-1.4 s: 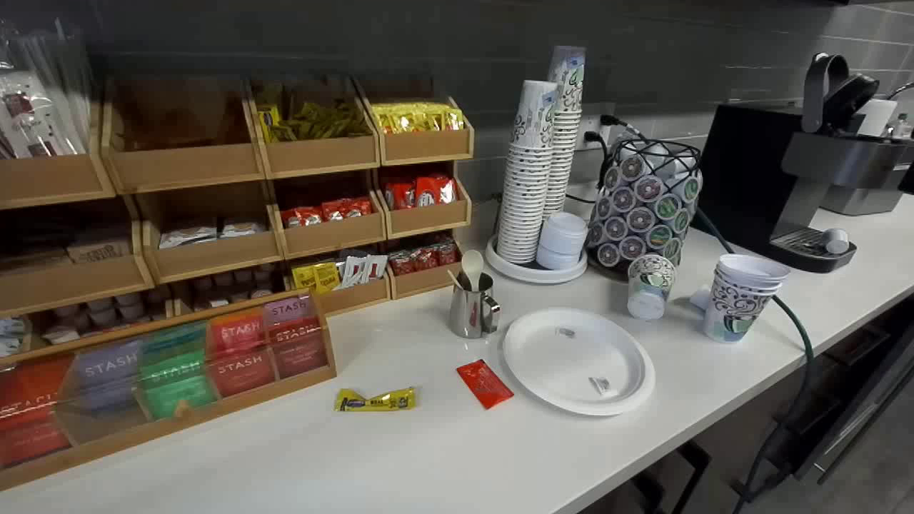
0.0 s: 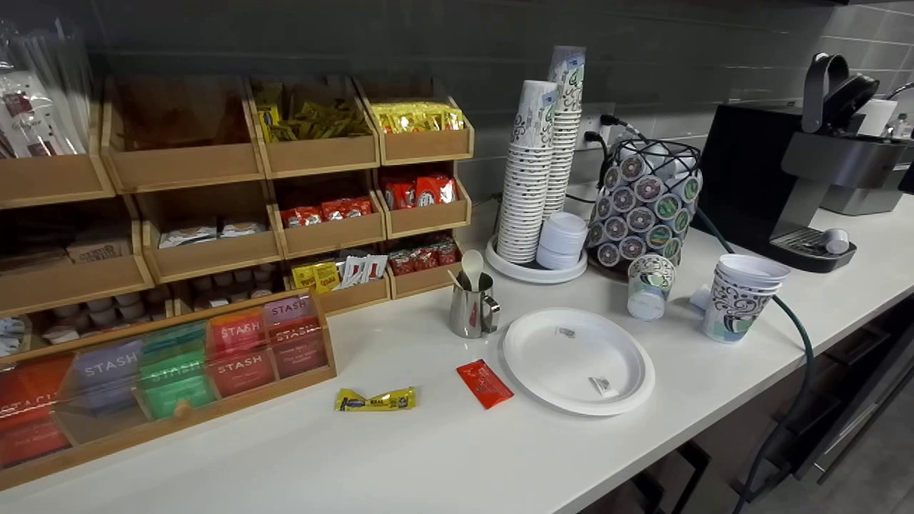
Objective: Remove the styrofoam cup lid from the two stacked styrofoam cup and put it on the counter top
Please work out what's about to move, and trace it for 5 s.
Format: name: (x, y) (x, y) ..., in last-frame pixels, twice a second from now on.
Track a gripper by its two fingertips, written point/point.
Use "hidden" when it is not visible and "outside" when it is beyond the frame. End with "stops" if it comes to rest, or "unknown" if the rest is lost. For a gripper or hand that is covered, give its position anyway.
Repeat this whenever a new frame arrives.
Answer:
white cup lid: (753, 267) (753, 267) (753, 267) (753, 267) (753, 267) (756, 266) (760, 265) (765, 257) (741, 237) (692, 251) (666, 260)
gripper: outside outside (888, 192)/(841, 205) (827, 241)/(776, 254) (777, 262)/(745, 269) (761, 269)/(730, 275) (741, 276)/(740, 276) (742, 250)/(741, 250) (731, 223)/(730, 224) (667, 249)/(667, 249) (653, 257)/(652, 257)

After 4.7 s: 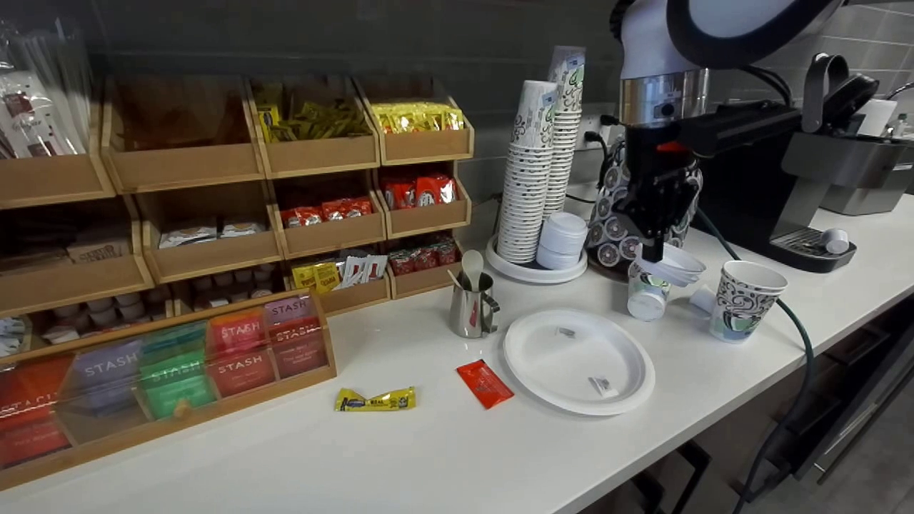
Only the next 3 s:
white cup lid: (670, 264) (663, 257) (656, 250) (631, 235) (579, 283) (566, 296) (566, 296)
gripper: (653, 258)/(653, 259) (651, 257)/(650, 257) (641, 249)/(641, 249) (618, 222)/(618, 222) (602, 229)/(594, 235) (590, 226)/(562, 239) (611, 262)/(577, 278)

